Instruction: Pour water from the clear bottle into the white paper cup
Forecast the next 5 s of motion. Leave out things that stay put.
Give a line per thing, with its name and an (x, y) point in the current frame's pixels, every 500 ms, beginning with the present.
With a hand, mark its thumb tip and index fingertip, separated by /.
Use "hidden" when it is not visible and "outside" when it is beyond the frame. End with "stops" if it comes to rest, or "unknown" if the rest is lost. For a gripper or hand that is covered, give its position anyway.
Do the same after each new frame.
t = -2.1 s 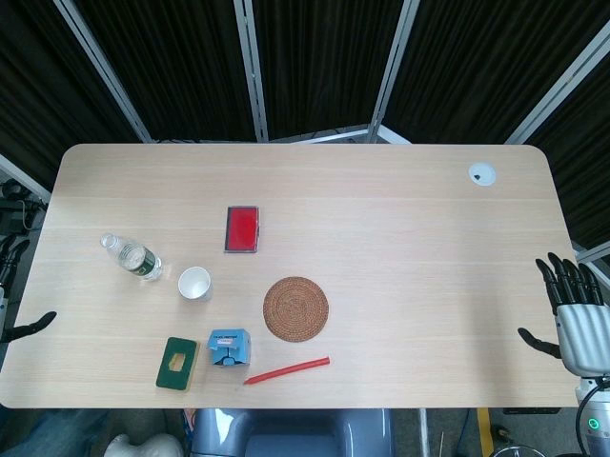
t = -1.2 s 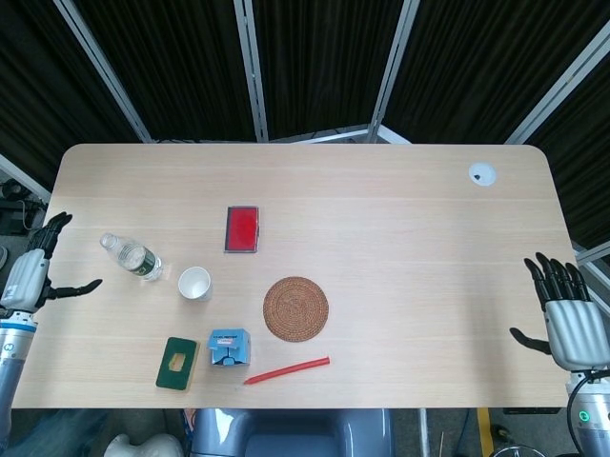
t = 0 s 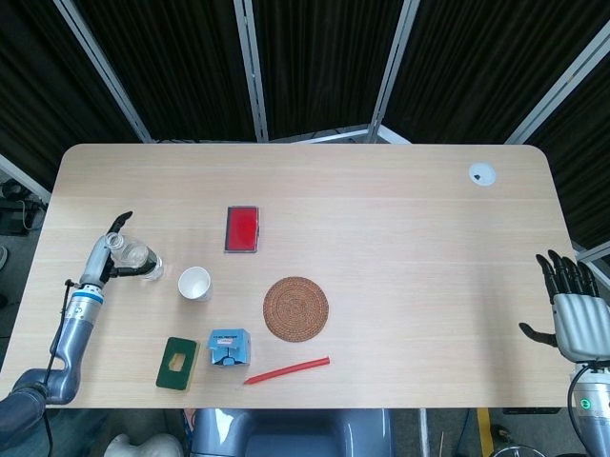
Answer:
clear plastic water bottle: (135, 257) (137, 252) (133, 242) (123, 237) (128, 242) (139, 245) (140, 245) (138, 243) stops
left robot hand: (154, 264)/(132, 212) (155, 254)/(151, 240) (152, 248)/(149, 233) (138, 248)/(141, 229) (140, 256)/(148, 236) (150, 263)/(160, 243) stops
right robot hand: (520, 325)/(537, 255) (518, 325)/(535, 255) (519, 326)/(535, 256) (521, 325)/(537, 256) (526, 325)/(545, 256) (534, 325)/(556, 255) stops

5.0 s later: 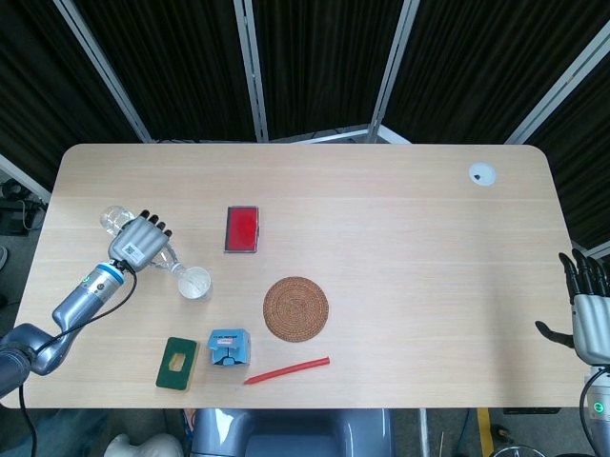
clear plastic water bottle: (139, 239) (142, 240) (142, 240) (141, 239) (143, 241) (143, 241) (142, 240) (143, 239) (143, 239) (152, 243) (159, 229)
left robot hand: (147, 261)/(163, 241) (150, 263)/(166, 243) (150, 262)/(166, 242) (149, 262)/(165, 242) (150, 263)/(166, 244) (151, 263)/(167, 244) (151, 263)/(167, 243) (152, 263)/(168, 244) (152, 262)/(168, 243) (167, 259)/(174, 239) (177, 242)/(177, 224)

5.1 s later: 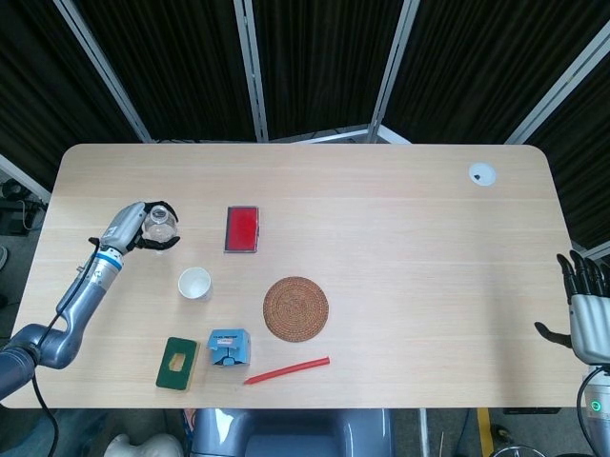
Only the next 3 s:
clear plastic water bottle: (160, 227) (174, 235) (170, 238) (167, 242) (164, 245) stops
left robot hand: (179, 238)/(177, 221) (190, 238)/(187, 226) (186, 239)/(182, 228) (184, 246)/(181, 221) (179, 253)/(162, 200) (154, 260)/(141, 198) (119, 270)/(106, 202)

